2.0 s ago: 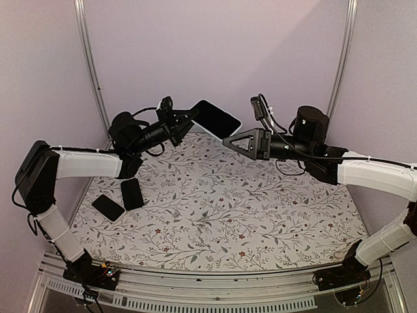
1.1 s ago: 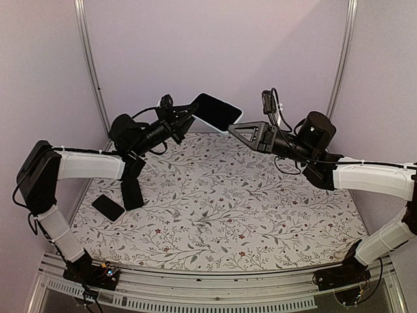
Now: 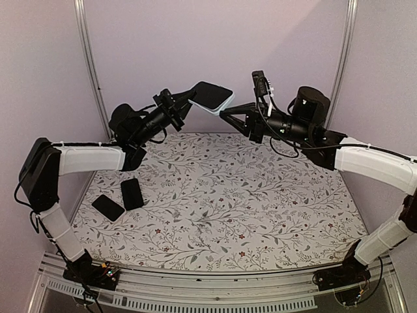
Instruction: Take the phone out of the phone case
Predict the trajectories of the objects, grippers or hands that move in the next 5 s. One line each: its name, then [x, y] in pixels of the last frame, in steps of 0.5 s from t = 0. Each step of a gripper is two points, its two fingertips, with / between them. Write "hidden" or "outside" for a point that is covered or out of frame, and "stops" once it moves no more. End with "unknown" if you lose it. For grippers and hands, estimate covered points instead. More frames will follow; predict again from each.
black-screen smartphone with light blue back: [210, 96] [218, 108] [222, 115] [222, 115] [222, 114] [220, 111] [217, 108] [215, 107] [213, 107] [211, 108] [210, 112]
light blue translucent phone case: [211, 98] [218, 110] [222, 117] [222, 117] [222, 116] [220, 113] [217, 110] [215, 108] [213, 109] [211, 110] [211, 113]
robot's left gripper: [198, 95]/[196, 93] [206, 107]/[205, 105] [206, 109]/[205, 107] [206, 109]/[205, 107] [206, 108]/[205, 106] [203, 104]/[202, 102] [200, 101]/[199, 100] [199, 102]/[198, 100] [197, 108]/[197, 106] stops
robot's right gripper: [220, 116]/[220, 115] [217, 148]/[221, 143] [225, 138]/[227, 135] [225, 137]/[228, 134] [226, 136]/[228, 134] [227, 132]/[228, 133] [227, 130]/[228, 133] [226, 129]/[229, 133] [226, 128]/[229, 133] [228, 124]/[229, 128] [228, 127]/[229, 128]

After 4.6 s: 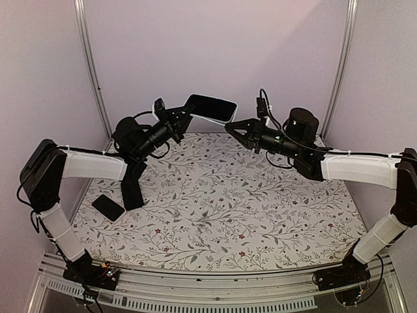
black-screen smartphone with light blue back: [211, 108] [210, 114] [214, 153] [228, 170] [228, 170] [228, 170] [228, 170] [228, 169] [229, 171] [226, 175] [225, 177]
light blue translucent phone case: [211, 110] [211, 115] [214, 154] [228, 171] [228, 171] [228, 171] [228, 171] [228, 170] [229, 172] [226, 177] [225, 178]
robot's left gripper: [196, 110]/[195, 108] [197, 113]/[196, 111] [210, 144]/[208, 137] [205, 152]/[205, 145] [208, 153]/[216, 148] [209, 166]/[218, 162] [213, 169]/[221, 164] [218, 170]/[225, 163] [218, 173]/[225, 166] [223, 179]/[229, 171] [213, 164]/[221, 157]
robot's right gripper: [228, 125]/[228, 127] [229, 130]/[229, 131] [238, 129]/[238, 129] [241, 141]/[241, 142] [234, 154]/[249, 161] [234, 166]/[246, 177] [231, 165]/[241, 177] [234, 164]/[240, 174] [234, 164]/[239, 174] [230, 175]/[236, 184] [231, 169]/[238, 178]

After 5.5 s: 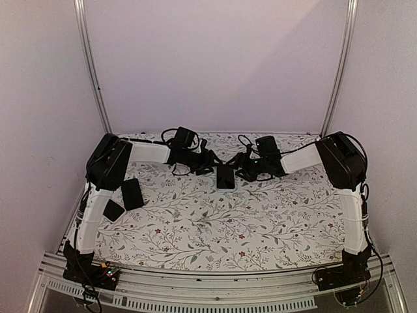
black-screen smartphone with light blue back: [225, 177] [223, 181] [223, 194] [223, 196] [225, 194] [224, 196] [221, 199] [220, 201] [215, 198] [209, 170] [207, 155]
light blue translucent phone case: [225, 178] [223, 182] [223, 195] [223, 198] [225, 196] [224, 197] [221, 200] [220, 202] [215, 199] [209, 171] [207, 157]
robot's left gripper: [213, 170]/[222, 164] [214, 176]/[221, 169] [213, 189]/[219, 182] [212, 193]/[218, 186] [202, 183]/[208, 177] [205, 188]/[208, 181] [212, 188]/[213, 184] [212, 187]/[212, 186] [206, 187]/[207, 186] [195, 161]/[195, 160] [193, 149]/[192, 147]
robot's right gripper: [227, 165]/[236, 174] [226, 170]/[232, 178] [227, 185]/[230, 190] [227, 189]/[228, 190] [227, 185]/[228, 187] [224, 186]/[225, 187] [219, 189]/[219, 190] [219, 190]/[219, 191] [222, 174]/[230, 181] [232, 158]/[240, 169] [225, 154]/[231, 167]

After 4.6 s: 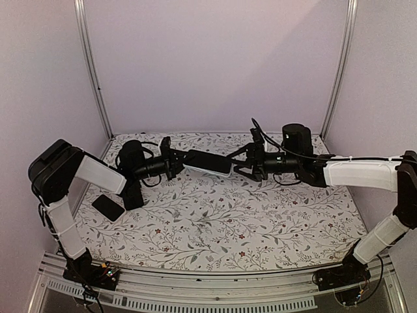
black-screen smartphone with light blue back: [208, 162] [207, 152] [207, 150] [208, 148] [220, 159] [207, 148] stops
light blue translucent phone case: [208, 164] [207, 154] [207, 152] [208, 150] [220, 161] [207, 149] [206, 149] [207, 150] stops
robot's left gripper: [193, 157]/[193, 155] [193, 148]/[193, 147] [193, 146]/[192, 144] [194, 145]/[194, 143] [206, 152]/[205, 151] [190, 142]/[190, 141] [191, 142]/[191, 141] stops
robot's right gripper: [227, 159]/[234, 170] [225, 153]/[231, 166] [226, 151]/[230, 164] [225, 152]/[229, 166] [227, 151]/[231, 165] [235, 157]/[241, 172] [230, 148]/[234, 162] [226, 151]/[231, 166] [225, 151]/[229, 166] [226, 150]/[230, 165] [228, 148]/[232, 163]

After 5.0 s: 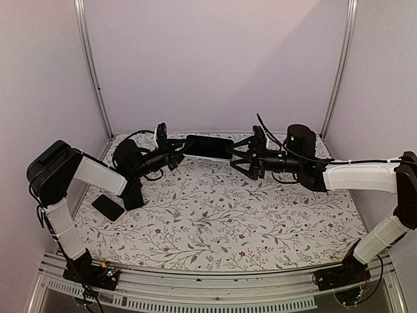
black-screen smartphone with light blue back: [209, 147] [210, 152] [211, 157] [208, 154] [207, 150] [208, 149] [209, 149] [210, 149] [211, 150] [210, 145] [208, 140]
light blue translucent phone case: [209, 149] [210, 153] [211, 159] [208, 155] [207, 152] [208, 151] [209, 151] [210, 151] [211, 152] [210, 147] [208, 142]
robot's right gripper: [228, 148]/[232, 163] [230, 148]/[234, 164] [230, 144]/[234, 160] [230, 145]/[234, 160] [230, 145]/[234, 160] [229, 145]/[233, 161] [229, 145]/[233, 160] [229, 146]/[233, 162] [228, 149]/[233, 164] [225, 146]/[230, 161] [226, 142]/[229, 154]

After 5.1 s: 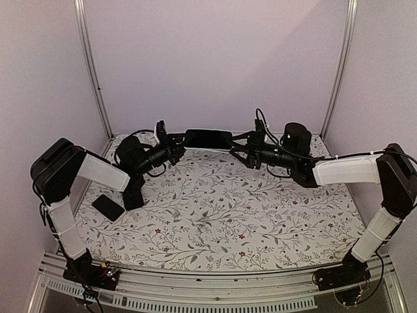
black-screen smartphone with light blue back: [208, 140] [210, 140] [213, 143] [217, 148] [215, 150] [211, 145] [205, 137] [198, 132] [194, 129] [191, 132] [197, 137]
light blue translucent phone case: [208, 141] [210, 142] [213, 145] [216, 150] [214, 153] [210, 148] [205, 140] [198, 135] [193, 133] [188, 138] [185, 140]
robot's left gripper: [194, 137]/[194, 136] [195, 137]/[195, 136] [204, 141]/[203, 140] [206, 149]/[206, 143] [207, 156]/[207, 147] [202, 152]/[205, 145] [197, 147]/[202, 142] [197, 149]/[203, 146] [193, 143]/[198, 141] [189, 146]/[191, 145] [186, 151]/[187, 150]
robot's right gripper: [226, 142]/[229, 153] [226, 146]/[228, 154] [221, 145]/[222, 150] [221, 150]/[222, 152] [222, 153]/[222, 155] [218, 143]/[218, 146] [211, 137]/[211, 140] [204, 134]/[203, 136] [199, 130]/[198, 132] [196, 133]/[196, 136] [209, 138]/[209, 141]

